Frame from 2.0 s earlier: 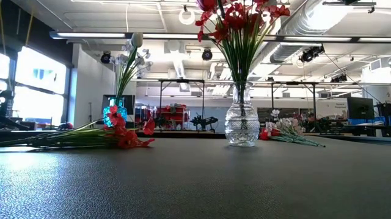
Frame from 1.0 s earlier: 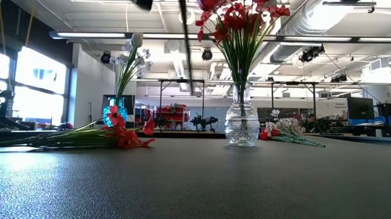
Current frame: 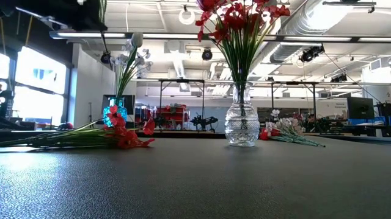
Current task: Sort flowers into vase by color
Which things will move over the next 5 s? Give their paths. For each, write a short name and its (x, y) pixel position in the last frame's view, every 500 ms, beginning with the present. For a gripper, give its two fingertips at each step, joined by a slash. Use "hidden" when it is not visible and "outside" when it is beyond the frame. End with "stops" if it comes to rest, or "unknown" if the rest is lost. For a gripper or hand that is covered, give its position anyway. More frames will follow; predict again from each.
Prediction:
white flower bunch: (104, 24) (109, 52) (114, 73) (117, 80) stops
red flower bunch: (86, 136) (86, 136) (86, 136) (86, 136) (86, 136) (86, 136) (86, 136) (86, 136) (88, 136) (89, 123) (77, 61)
left gripper: (106, 29)/(106, 27) (112, 61)/(112, 58) (114, 76)/(114, 62) (107, 58)/(109, 31) (97, 34)/(107, 24) (74, 41)/(102, 27) (60, 71)/(73, 61) (45, 101)/(43, 95) (38, 129)/(29, 127) (40, 149)/(35, 150) outside
right gripper: outside outside outside outside outside outside outside outside (285, 105)/(294, 115) (255, 76)/(263, 87) (214, 37)/(218, 44)

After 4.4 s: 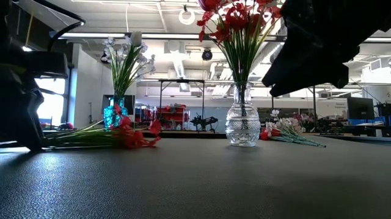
red flower bunch: (92, 136) (80, 73) (68, 11) (81, 18) (83, 21) hidden (291, 12) (277, 10) (258, 14) (253, 18) (251, 20)
left gripper: (40, 149)/(35, 150) outside outside outside outside (129, 9)/(130, 2) (129, 10)/(131, 3) (132, 12)/(133, 5) stops
right gripper: (263, 84)/(272, 96) (222, 45)/(227, 53) (181, 5)/(183, 10) outside outside outside outside outside (249, 10)/(252, 13) (250, 15)/(253, 18) (249, 17)/(252, 20)

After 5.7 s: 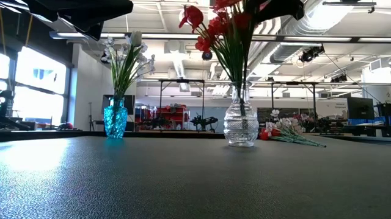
red flower bunch: (247, 24) (247, 40) (246, 46) (245, 47) (244, 49) (243, 52) stops
left gripper: (131, 11)/(132, 4) (131, 11)/(132, 4) (131, 11)/(132, 4) (131, 11)/(132, 4) (131, 11)/(132, 4) (131, 11)/(132, 4) (131, 11)/(132, 4) (131, 11)/(132, 4) (131, 11)/(132, 4) (129, 21)/(130, 14) (128, 24)/(130, 16)
right gripper: (247, 19)/(250, 22) (252, 42)/(255, 45) (256, 42)/(261, 49) (258, 31)/(265, 40) (250, 31)/(254, 34) (252, 32)/(257, 39) (283, 22)/(290, 35) (350, 22)/(355, 36) outside outside outside

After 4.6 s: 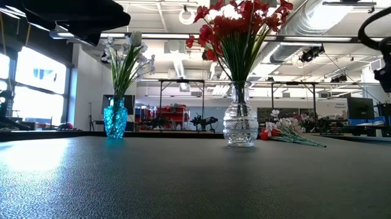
white tulip: hidden (365, 129) (254, 96) (118, 63) (132, 53) (146, 43) (153, 38) (148, 37) (124, 49) (126, 52) (104, 18)

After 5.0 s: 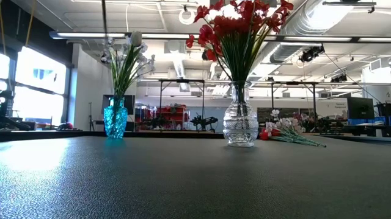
white tulip: (104, 18) (100, 19) (96, 20) (94, 23) (102, 32) (110, 40) (117, 48) (116, 51) (115, 62) (115, 72) (115, 74)
left gripper: outside outside outside outside outside outside (115, 22)/(121, 22) (114, 23)/(120, 23) (116, 35)/(122, 24) (120, 44)/(124, 17) (120, 40)/(120, 9)

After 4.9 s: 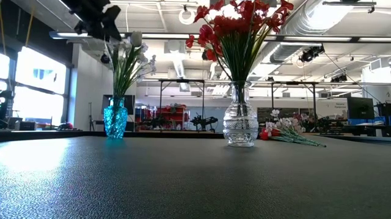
small red and white flowers: (287, 133) (287, 133) (287, 133) (287, 133) (287, 133) (287, 133) (287, 133) (287, 133) (289, 133) (301, 134) (312, 134)
left gripper: (121, 40)/(119, 9) (118, 38)/(123, 10) (115, 20)/(121, 8) outside outside outside (100, 38)/(103, 33) (104, 29)/(108, 23) stops
right gripper: outside outside outside outside outside (323, 132)/(332, 137) (303, 135)/(315, 135) (292, 136)/(304, 135) (298, 143)/(308, 140) (315, 143)/(319, 143) (335, 141)/(341, 142)

